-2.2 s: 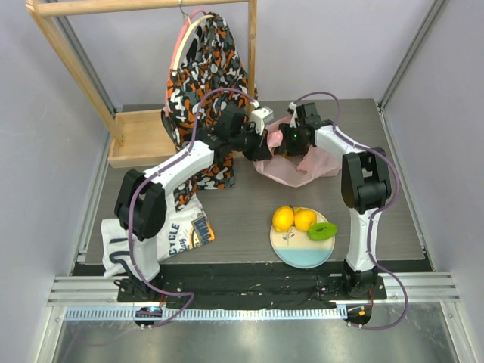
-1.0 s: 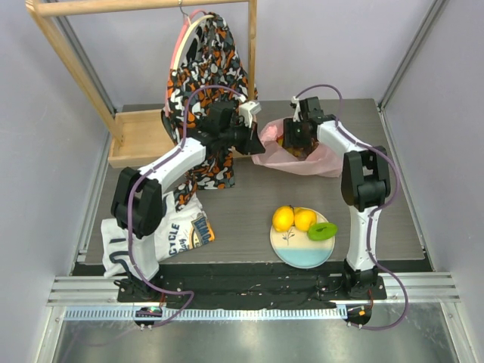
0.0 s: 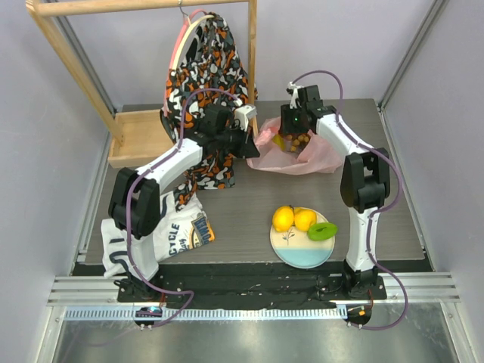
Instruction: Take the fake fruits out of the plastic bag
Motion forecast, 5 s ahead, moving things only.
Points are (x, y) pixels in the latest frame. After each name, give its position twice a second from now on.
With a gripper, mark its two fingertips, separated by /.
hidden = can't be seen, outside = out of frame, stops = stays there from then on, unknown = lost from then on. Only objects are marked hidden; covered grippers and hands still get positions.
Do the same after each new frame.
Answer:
pink plastic bag: (295, 148) (293, 150) (292, 150) (296, 143) (296, 141) (296, 141) (296, 141) (291, 146) (288, 158) stops
yellow-green star fruit: (279, 141) (275, 145) (278, 149) (293, 139) hidden hidden (288, 245) stops
watermelon slice: hidden hidden hidden (277, 137) (281, 136) (282, 136) (281, 136) (278, 140) (275, 147) (283, 150) (286, 150)
brown longan bunch: (299, 141) (293, 147) (293, 147) (299, 144) (297, 143) (296, 142) (297, 141) (295, 145) hidden hidden (294, 159)
robot's left gripper: (259, 154)/(259, 154) (263, 149)/(263, 149) (258, 152)/(259, 152) (257, 137)/(257, 137) (254, 133)/(254, 133) (252, 137)/(252, 137) (251, 138)/(251, 138) (250, 151)/(250, 151) (239, 158)/(239, 158) (239, 152)/(239, 152) (254, 141)/(255, 141)
robot's right gripper: (280, 133)/(289, 132) (265, 144)/(281, 143) (268, 145)/(282, 142) (273, 136)/(286, 126) (282, 233)/(277, 214) (289, 248)/(280, 231) (288, 243)/(276, 216) (287, 141)/(288, 140) (296, 183)/(296, 183) (286, 160)/(296, 152) (278, 145)/(280, 144)

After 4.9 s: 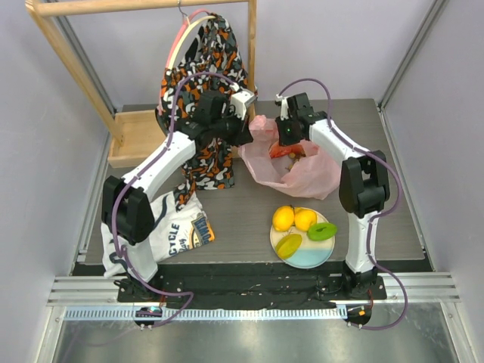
pink plastic bag: (291, 159) (287, 158) (287, 149) (288, 147) (289, 142) (290, 140) (291, 139) (292, 138) (285, 131) (286, 133) (287, 136)
watermelon slice: (287, 150) (282, 147) (278, 141) (274, 139) (272, 138) (272, 138) (273, 140) (272, 150) (269, 177) (287, 221) (299, 242)
brown longan bunch: (294, 159) hidden hidden hidden hidden hidden hidden hidden hidden hidden (286, 136)
robot's left gripper: (253, 139)/(253, 139) (256, 143)/(257, 143) (255, 151)/(255, 151) (259, 148)/(259, 148) (259, 148)/(259, 149) (259, 149)/(259, 149) (256, 145)/(256, 145) (257, 131)/(257, 131) (246, 123)/(246, 123) (241, 124)/(241, 124) (239, 126)/(239, 126)
robot's right gripper: (280, 145)/(282, 144) (270, 148)/(282, 149) (274, 138)/(284, 141) (265, 133)/(276, 138) (260, 134)/(275, 140) (264, 134)/(268, 135) (274, 136)/(277, 137) (273, 143)/(274, 142) (281, 152)/(281, 148) (311, 237)/(308, 233) (317, 247)/(314, 244)

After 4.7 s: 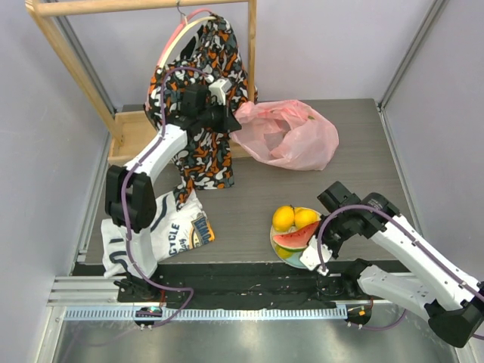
pink plastic bag: (288, 135) (287, 137) (286, 137) (286, 137) (286, 138) (284, 147) (286, 158) (296, 132) (293, 137) (291, 143) (292, 141)
watermelon slice: (296, 238) (300, 243) (301, 256) (299, 256) stops
brown longan bunch: hidden (286, 136) (285, 136) (285, 136) (285, 136) hidden hidden hidden hidden (296, 147) (299, 149)
robot's left gripper: (240, 126)/(240, 126) (238, 126)/(238, 126) (238, 129)/(238, 129) (238, 129)/(238, 129) (240, 130)/(240, 130) (243, 141)/(243, 141) (239, 165)/(239, 165) (259, 118)/(259, 118) (252, 160)/(253, 160) (258, 165)/(258, 165) (259, 162)/(259, 162)
robot's right gripper: (314, 242)/(311, 239) (318, 248)/(314, 245) (320, 257)/(316, 255) (314, 255)/(308, 250) (312, 234)/(297, 208) (266, 139)/(278, 121) (308, 177)/(320, 164) (328, 113)/(346, 102) (330, 134)/(348, 123) (301, 140)/(311, 129) (298, 156)/(301, 152)

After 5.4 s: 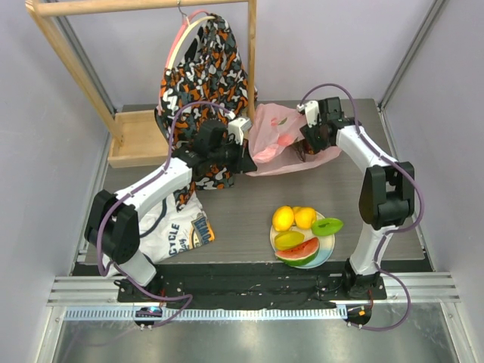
pink plastic bag: (291, 141) (288, 141) (287, 140) (289, 141) (296, 127) (295, 130) (292, 133) stops
watermelon slice: (298, 253) (298, 253) (298, 253) (298, 253) (298, 253) (298, 253) (295, 254) (292, 256) stops
dark red apple: (310, 147) (306, 143) (302, 137) (297, 118) (314, 171) (327, 230) (327, 244) stops
brown longan bunch: (301, 149) (296, 144) (293, 139) (291, 134) (296, 132) (298, 134) (296, 136) stops
robot's left gripper: (257, 168)/(257, 168) (256, 169)/(256, 169) (256, 170)/(256, 170) (260, 160)/(260, 160) (257, 135)/(257, 135) (251, 144)/(251, 145) (248, 143)/(248, 144) (248, 144)/(248, 144) (250, 146)/(250, 146) (252, 148)/(252, 148) (256, 148)/(256, 148)
robot's right gripper: (313, 150)/(323, 143) (303, 142)/(319, 134) (301, 137)/(315, 131) (295, 123)/(308, 115) (314, 177)/(319, 160) (333, 234)/(323, 215) (335, 249)/(323, 231) (335, 252)/(323, 235) (334, 256)/(319, 235) (329, 227)/(318, 199) (297, 127)/(306, 116)

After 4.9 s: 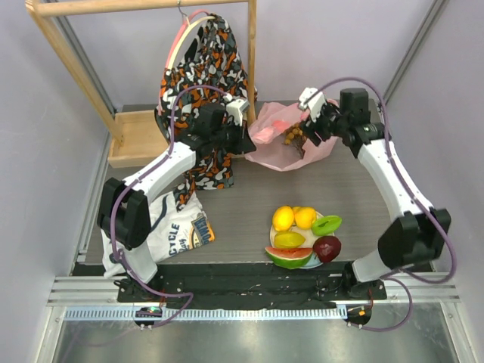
pink plastic bag: (292, 135) (291, 140) (290, 142) (293, 142) (292, 145) (298, 139) (302, 130) (301, 122) stops
brown longan bunch: (296, 138) (297, 143) (297, 146) (297, 148) (292, 143) (292, 136) (296, 144) (303, 189) (309, 232) (320, 238) (319, 236)
robot's left gripper: (255, 148)/(255, 148) (255, 155)/(255, 155) (254, 158)/(254, 158) (261, 153)/(261, 153) (262, 162)/(262, 162) (263, 161)/(263, 161) (272, 131)/(272, 131) (256, 121)/(268, 123) (247, 123)/(259, 128) (243, 127)/(258, 132) (232, 127)/(252, 138)
robot's right gripper: (303, 134)/(313, 119) (293, 129)/(299, 125) (296, 127)/(303, 121) (296, 155)/(306, 147) (291, 139)/(305, 130) (289, 134)/(291, 133) (295, 119)/(297, 118) (304, 190)/(305, 188) (303, 228)/(302, 226) (309, 236)/(303, 208) (318, 164)/(341, 149)

